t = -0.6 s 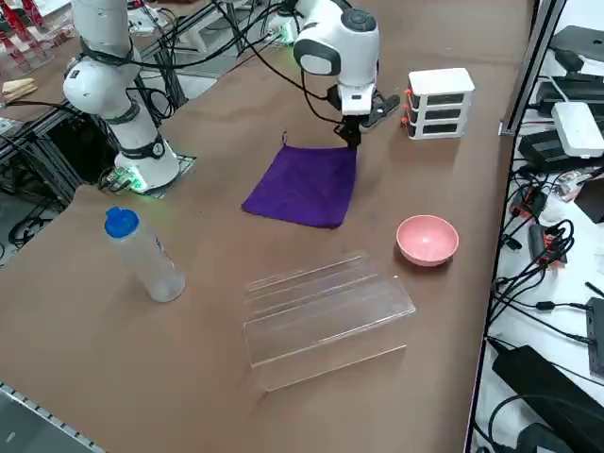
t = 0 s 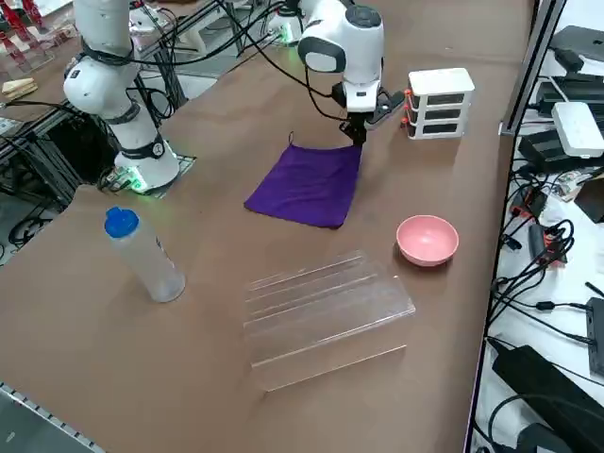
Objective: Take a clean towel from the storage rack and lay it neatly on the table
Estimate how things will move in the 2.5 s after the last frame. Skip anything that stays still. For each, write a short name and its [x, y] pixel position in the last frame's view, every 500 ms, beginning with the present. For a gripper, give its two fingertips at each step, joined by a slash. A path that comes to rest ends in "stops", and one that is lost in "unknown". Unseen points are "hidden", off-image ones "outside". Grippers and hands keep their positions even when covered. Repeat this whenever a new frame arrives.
gripper: [359, 143]/[359, 143] [364, 143]/[364, 143] [361, 149]/[365, 146] [353, 146]/[372, 132] [335, 124]/[356, 107] [311, 104]/[330, 82]

